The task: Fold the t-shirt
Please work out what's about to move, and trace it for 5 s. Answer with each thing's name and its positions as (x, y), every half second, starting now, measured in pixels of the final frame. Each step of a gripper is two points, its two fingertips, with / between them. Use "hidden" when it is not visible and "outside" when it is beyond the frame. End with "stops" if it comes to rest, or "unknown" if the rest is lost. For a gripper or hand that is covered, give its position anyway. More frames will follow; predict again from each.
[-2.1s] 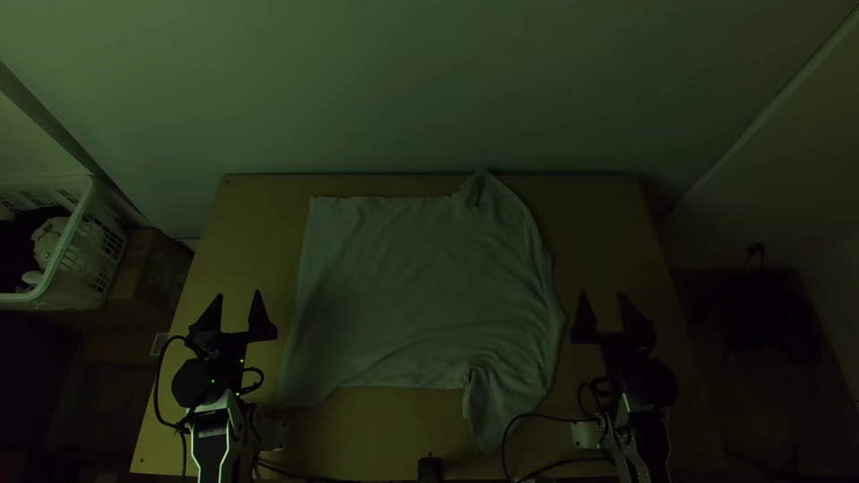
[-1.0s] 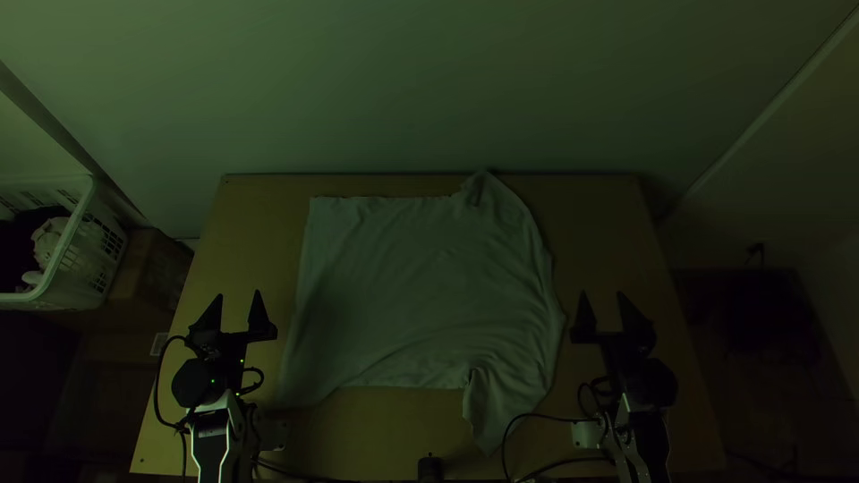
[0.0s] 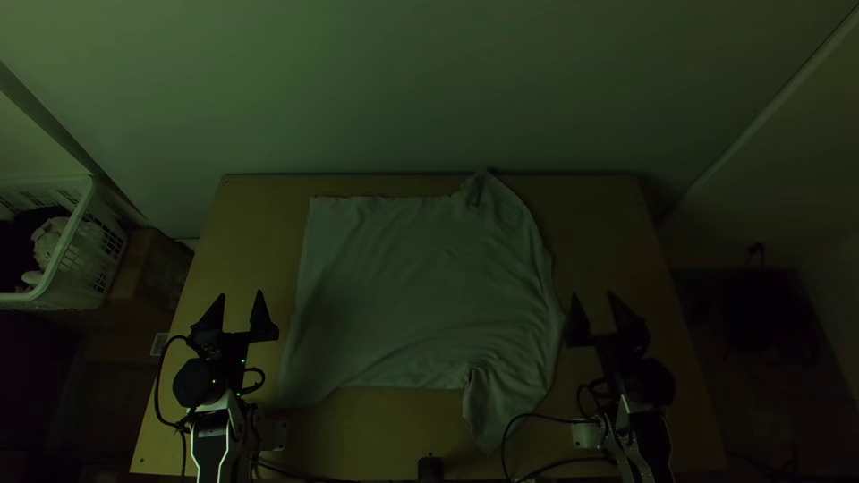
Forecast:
robot's left gripper: (224, 295)/(266, 291) (218, 284)/(261, 280) (205, 234)/(250, 230) (222, 182)/(265, 180) (250, 165)/(288, 164) (279, 179)/(313, 178) (294, 195)/(325, 195) (296, 199)/(327, 199) stops
robot's right gripper: (571, 294)/(609, 291) (586, 279)/(628, 275) (585, 226)/(631, 222) (565, 177)/(608, 174) (550, 157)/(590, 156) (531, 166)/(564, 171) (527, 171)/(559, 176) (526, 175)/(557, 180) (514, 193)/(545, 197) (507, 197)/(536, 200) (500, 193)/(528, 196)

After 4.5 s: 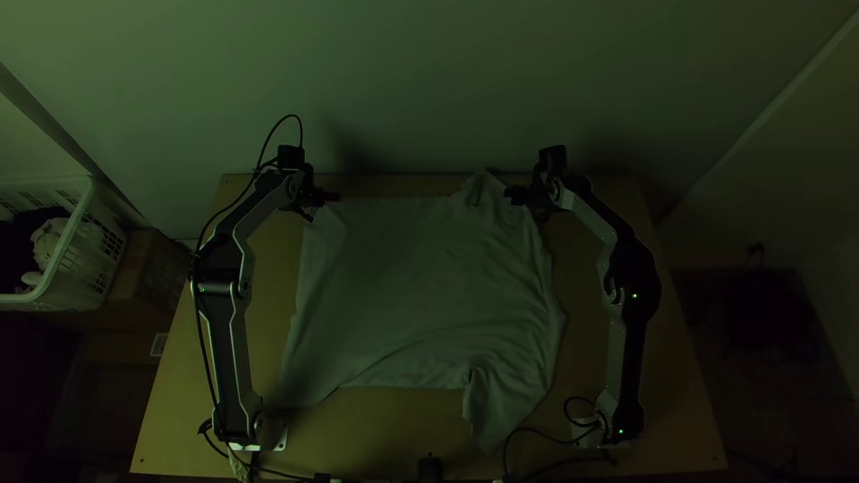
light grey t-shirt: (428, 298) (428, 297) (428, 297) (428, 297) (428, 291) (428, 295) (428, 303) (428, 310) (428, 316) stops
robot's left gripper: (303, 200)/(333, 201) (302, 199)/(332, 201) (301, 199)/(331, 201) (291, 197)/(322, 196) (290, 187)/(322, 185) (286, 197)/(319, 195) (284, 216)/(317, 214) (281, 230)/(314, 228) (276, 244)/(310, 242) (276, 271)/(310, 270) (272, 271)/(307, 271)
robot's right gripper: (507, 197)/(536, 200) (500, 193)/(528, 196) (510, 195)/(539, 199) (517, 192)/(546, 197) (521, 187)/(551, 192) (522, 196)/(553, 200) (518, 216)/(550, 218) (521, 238)/(553, 240) (527, 257)/(560, 258) (530, 271)/(563, 274) (547, 281)/(583, 287)

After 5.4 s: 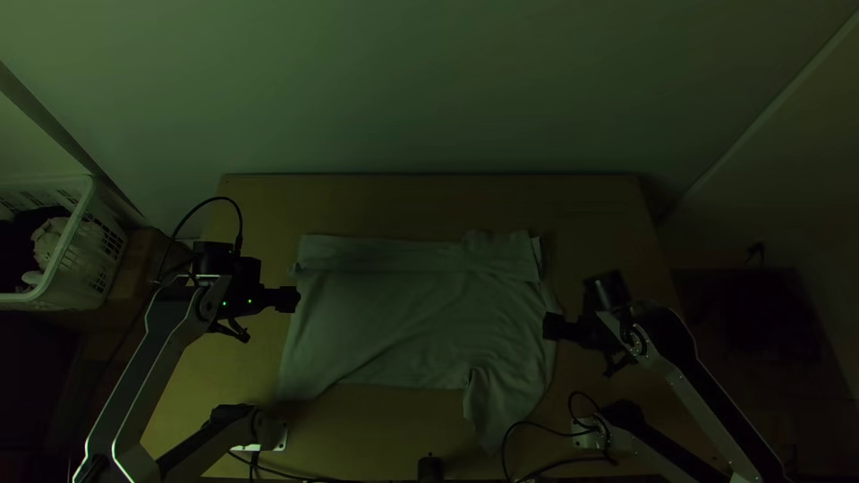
robot's left gripper: (264, 297)/(301, 299) (247, 343)/(284, 356) (245, 352)/(279, 370) (244, 350)/(277, 370) (248, 355)/(278, 377) (247, 359)/(275, 382) (260, 365)/(282, 393) (260, 375)/(280, 406) (274, 366)/(293, 399) (268, 358)/(291, 387) (256, 341)/(280, 368)
robot's right gripper: (540, 329)/(577, 338) (530, 368)/(568, 377) (524, 388)/(562, 396) (519, 400)/(557, 404) (511, 400)/(549, 400) (504, 388)/(541, 387) (505, 388)/(541, 387) (504, 387)/(541, 386) (503, 385)/(539, 384) (509, 367)/(546, 370) (524, 351)/(561, 356)

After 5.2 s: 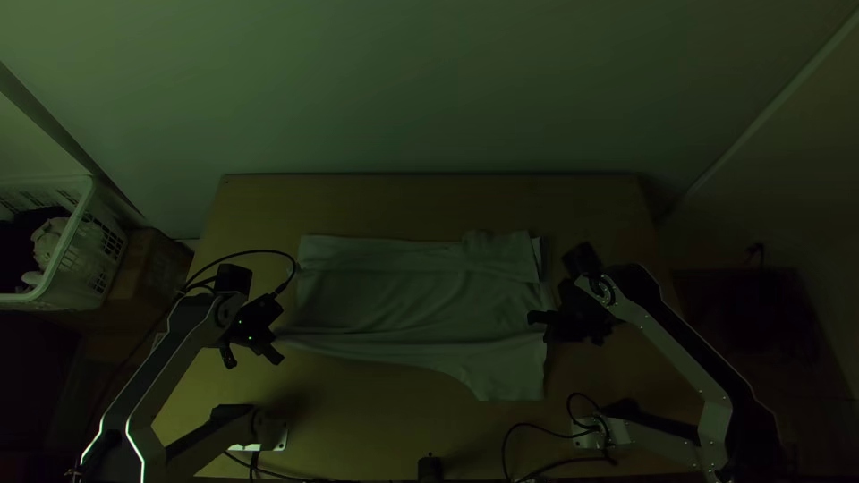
light grey t-shirt: (425, 305) (425, 295) (425, 286) (424, 278) (424, 273) (424, 271) (424, 271) (424, 271) (425, 271) (414, 270) (352, 269)
robot's left gripper: (255, 327)/(280, 353) (258, 296)/(285, 320) (272, 270)/(299, 291) (279, 255)/(306, 272) (278, 244)/(305, 259) (278, 241)/(306, 253) (279, 247)/(304, 247) (290, 265)/(312, 262) (320, 264)/(341, 262) (310, 263)/(335, 259) (230, 260)/(262, 258)
robot's right gripper: (524, 337)/(561, 342) (527, 310)/(564, 316) (525, 285)/(560, 291) (528, 263)/(562, 271) (527, 247)/(560, 255) (527, 238)/(558, 245) (548, 210)/(581, 220) (564, 188)/(598, 201) (566, 185)/(600, 200) (558, 199)/(593, 212) (556, 214)/(589, 227)

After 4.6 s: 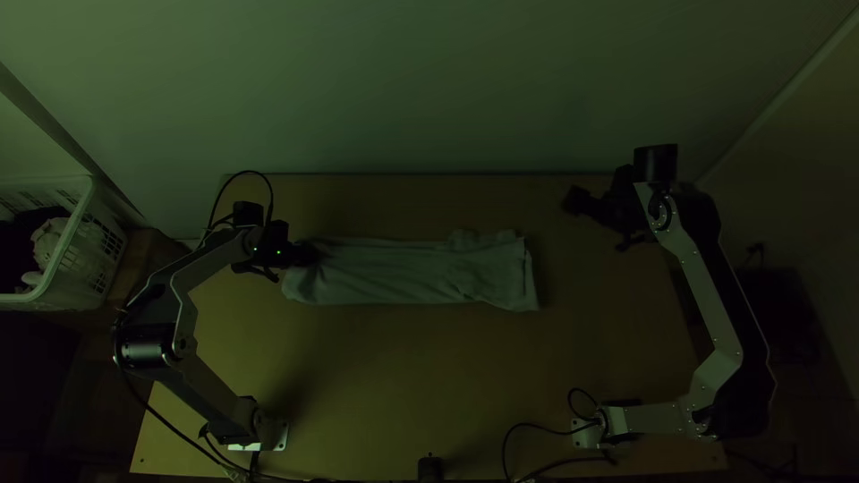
light grey t-shirt: (411, 270) (337, 268) (333, 267) (360, 266) (385, 266) (394, 269) stops
robot's left gripper: (296, 263)/(323, 258) (221, 259)/(255, 259) (225, 234)/(264, 245) (284, 218)/(321, 236) (357, 218)/(390, 239) (406, 238)/(436, 261) (409, 221)/(443, 237) (355, 167)/(397, 179) (255, 154)/(304, 158) (204, 213)/(255, 210) (173, 241)/(227, 234)
robot's right gripper: (557, 202)/(592, 215) (556, 215)/(589, 228) (560, 218)/(594, 231) (571, 231)/(605, 245) (574, 239)/(607, 254) (564, 248)/(596, 263) (563, 244)/(595, 257) (579, 206)/(615, 213) (615, 169)/(664, 169) (645, 197)/(704, 194) (650, 237)/(713, 232)

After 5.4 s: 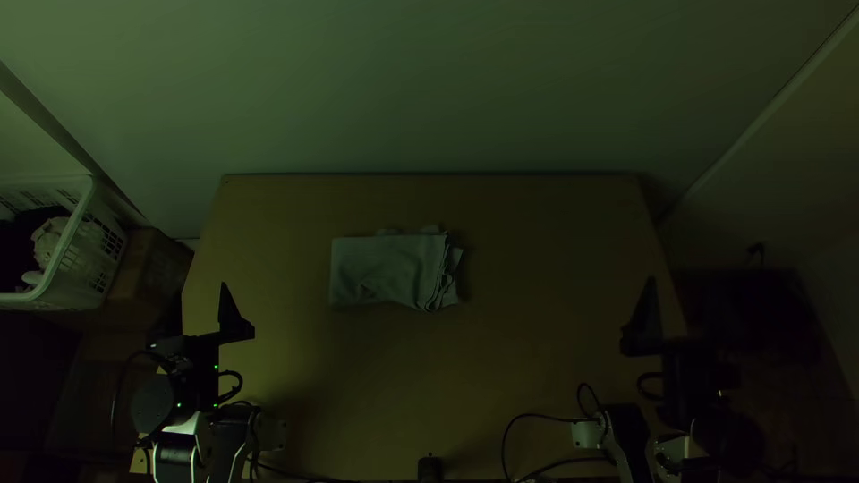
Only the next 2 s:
robot's left gripper: (180, 285)/(232, 278) (199, 283)/(249, 278) (218, 292)/(264, 290) stops
robot's right gripper: (648, 273)/(711, 267) (604, 278)/(654, 273) (589, 285)/(632, 284) (586, 291)/(627, 291) (586, 291)/(627, 291)

